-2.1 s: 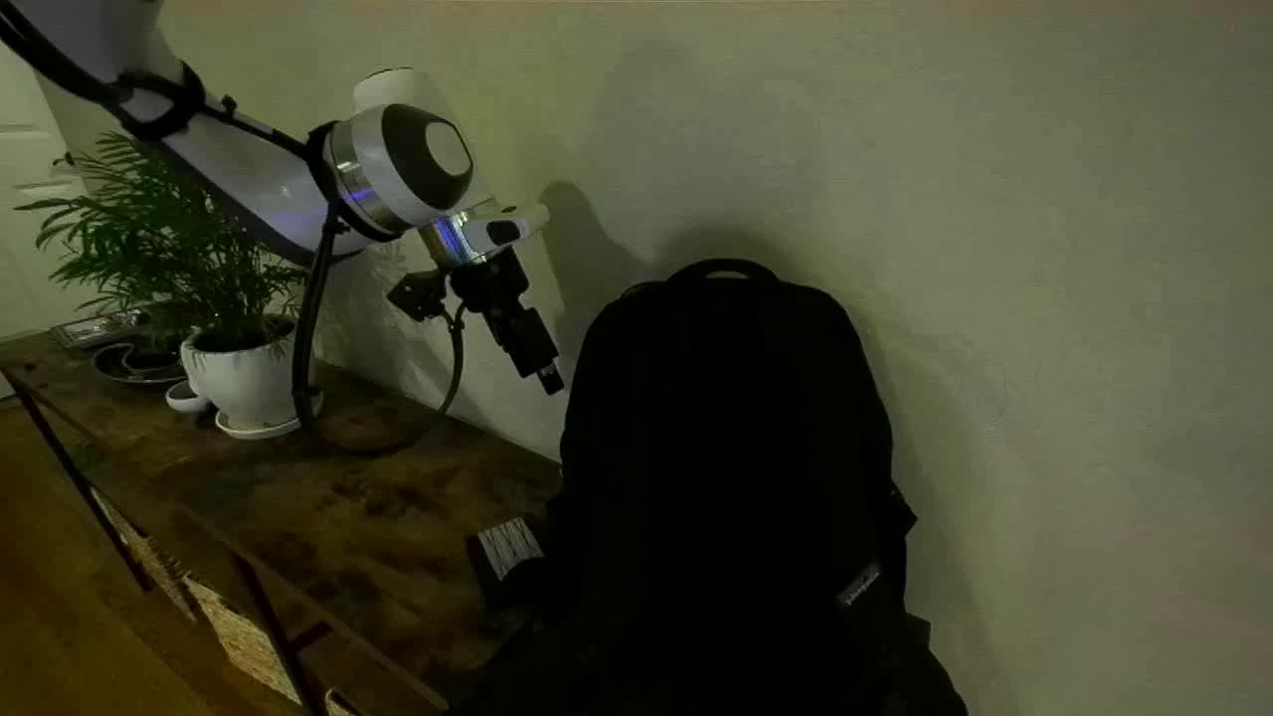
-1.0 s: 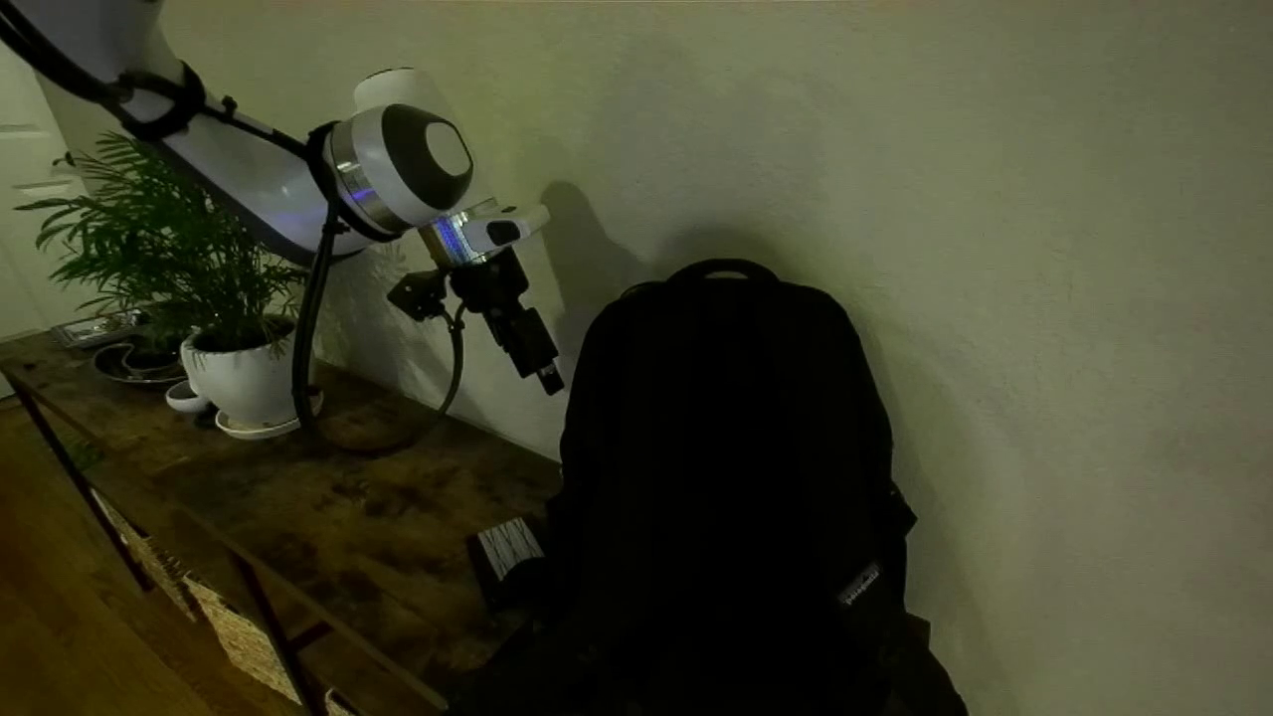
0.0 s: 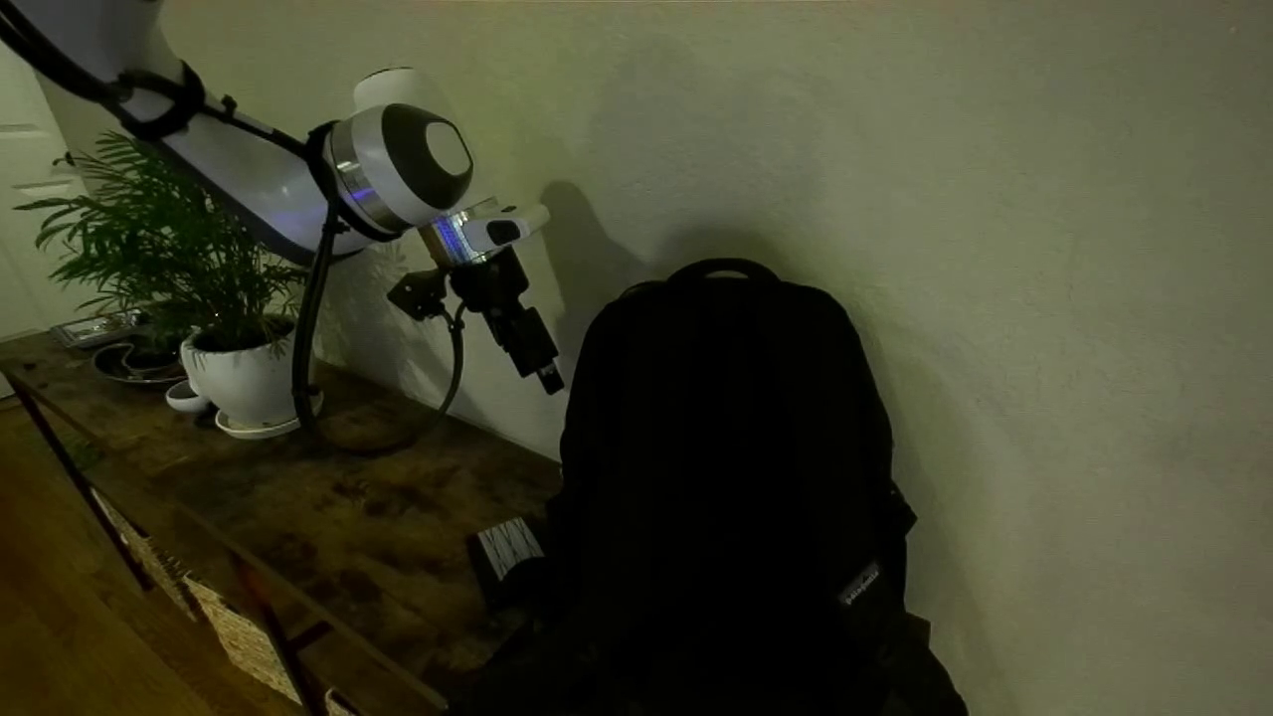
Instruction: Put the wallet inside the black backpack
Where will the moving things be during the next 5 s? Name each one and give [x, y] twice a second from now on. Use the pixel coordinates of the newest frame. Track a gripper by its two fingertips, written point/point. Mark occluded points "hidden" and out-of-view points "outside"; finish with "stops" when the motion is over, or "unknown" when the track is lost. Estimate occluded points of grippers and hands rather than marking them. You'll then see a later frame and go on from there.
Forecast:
gripper: [555, 389]/[531, 373] [555, 389]/[531, 373] [554, 388]/[529, 373] [547, 387]/[522, 373] [542, 391]/[519, 379] [527, 395]/[505, 385] [507, 404]/[487, 396] [489, 423]/[470, 414] [484, 440]/[465, 432] [481, 452]/[463, 444] [486, 459]/[467, 450]

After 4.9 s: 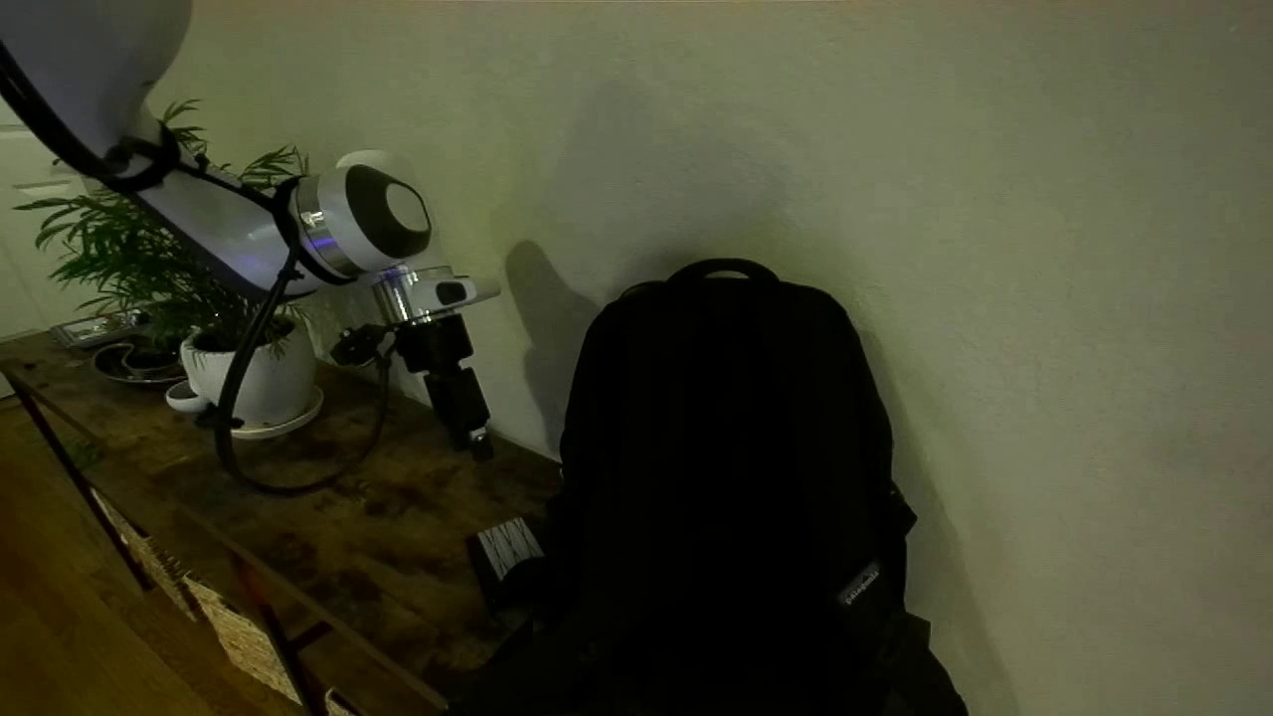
gripper: [484, 457]/[465, 448] [488, 466]/[470, 456] [487, 476]/[469, 467] [487, 487]/[469, 478] [489, 497]/[470, 490] [492, 501]/[472, 495] [499, 509]/[478, 504] [507, 517]/[485, 512] [513, 519]/[490, 514] [513, 527]/[489, 522] [515, 534]/[490, 530]

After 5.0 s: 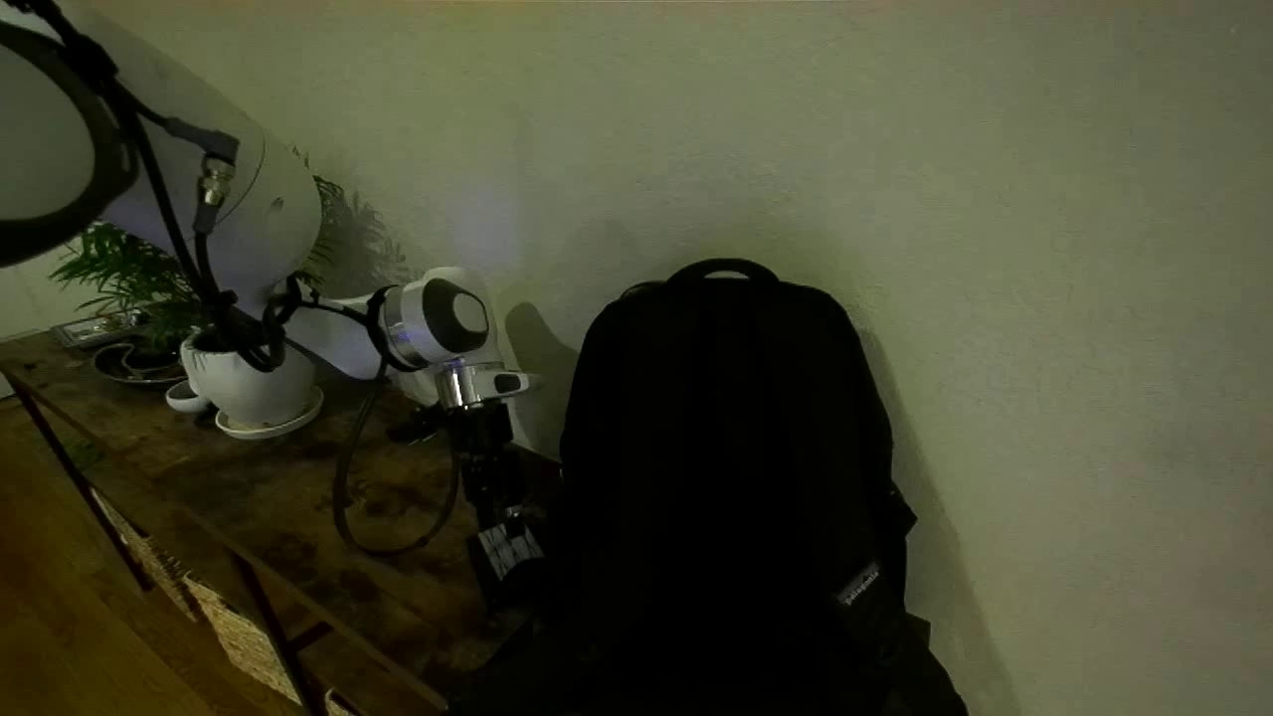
gripper: [515, 534]/[490, 530] [522, 531]/[496, 528] [524, 533]/[497, 530] [524, 535]/[497, 532] [524, 536]/[498, 533] [521, 540]/[502, 538] [520, 539]/[508, 537] [528, 524]/[525, 523] [533, 523]/[520, 521] [534, 525]/[509, 522] [530, 532]/[504, 530]

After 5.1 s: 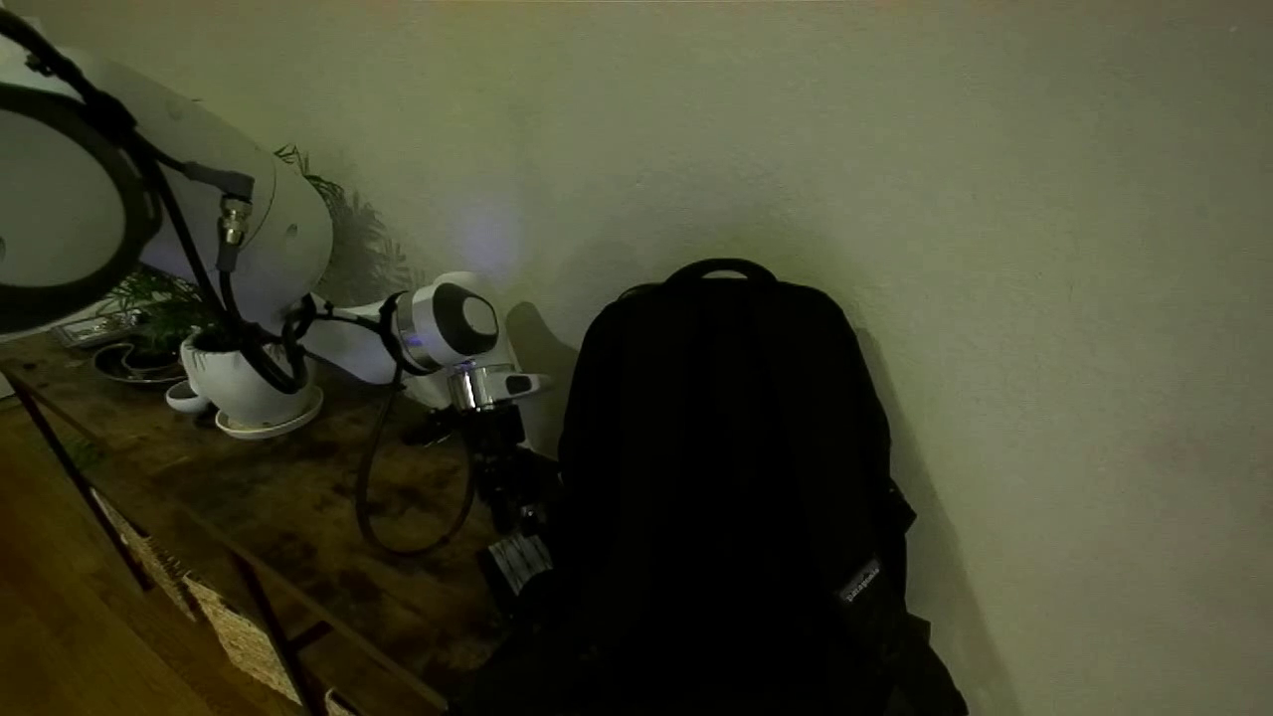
gripper: [529, 533]/[504, 531] [529, 536]/[505, 535] [535, 539]/[511, 538] [536, 542]/[512, 541] [535, 546]/[511, 545] [535, 547]/[513, 545] [537, 547]/[515, 546] [541, 547]/[520, 546] [552, 544]/[531, 544] stops

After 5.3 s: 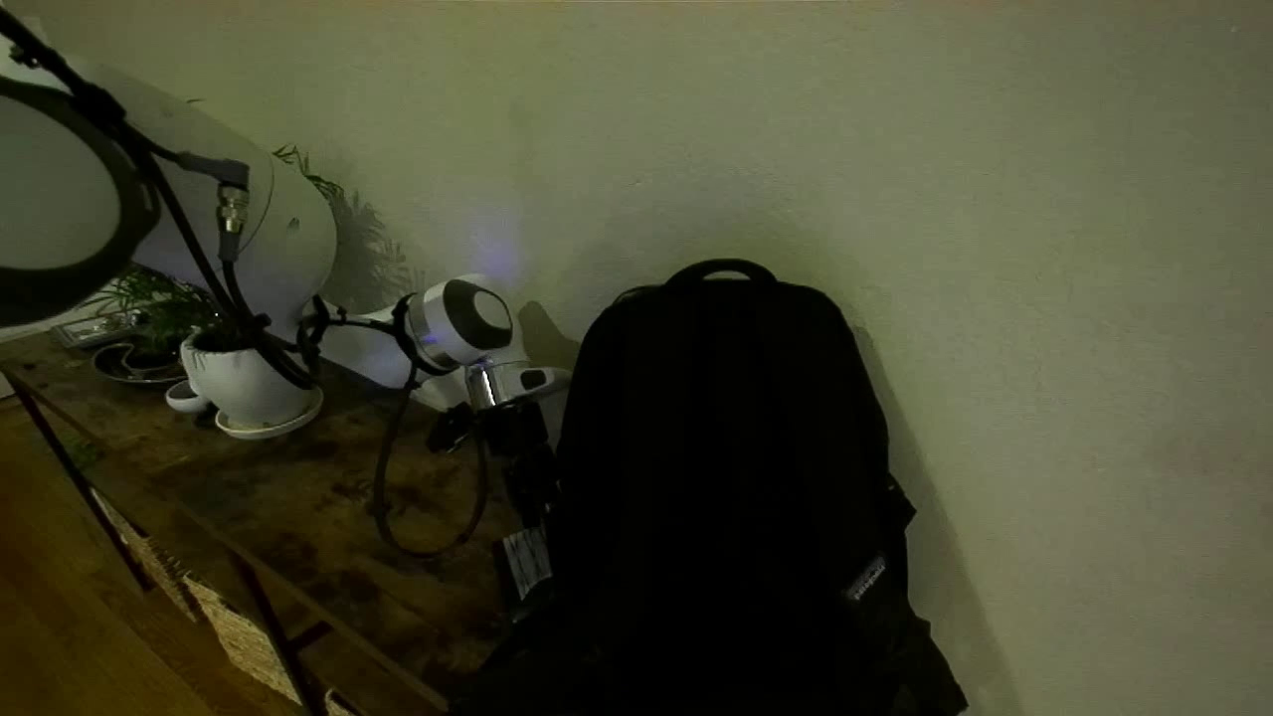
black accordion card wallet: [531, 573] [531, 573] [533, 573] [536, 575] [539, 584] [539, 582] [536, 561] [534, 540] [537, 520] [540, 508] [531, 504]
gripper: [556, 533]/[536, 535] [556, 532]/[536, 535] [557, 532]/[541, 534] [558, 533]/[545, 534] [560, 540]/[554, 540] [559, 541]/[558, 541] [558, 535]/[557, 535] [548, 495]/[548, 495] [551, 477]/[550, 477] [557, 462]/[556, 462] [553, 462]/[552, 461]

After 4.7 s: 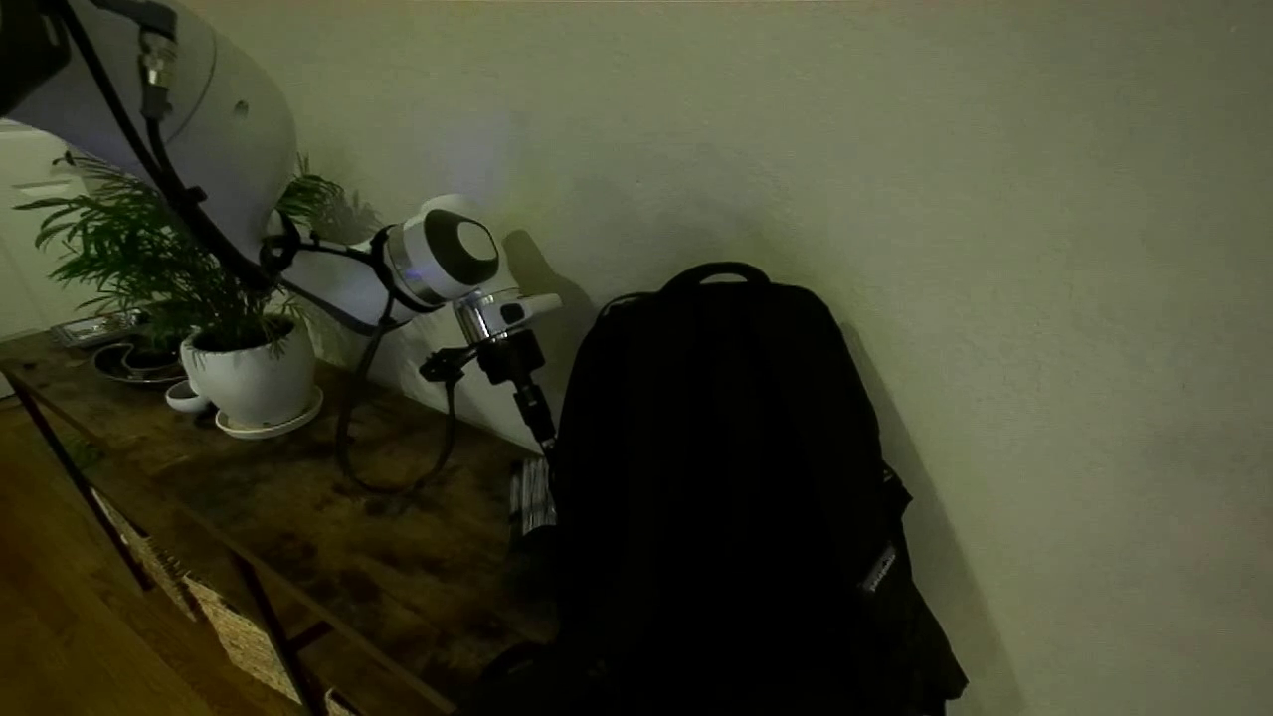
black accordion card wallet: [541, 505] [526, 504] [511, 502] [498, 501] [493, 500] [488, 499] [501, 478] [519, 456] [528, 435] [536, 419] [545, 404]
gripper: [557, 463]/[557, 462] [548, 460]/[548, 459] [532, 454]/[532, 453] [509, 460]/[509, 459] [495, 463]/[495, 462] [495, 454]/[495, 453] [507, 429]/[508, 428] [535, 407]/[535, 406] [554, 391]/[555, 390] [563, 378]/[564, 376] [587, 368]/[588, 366]

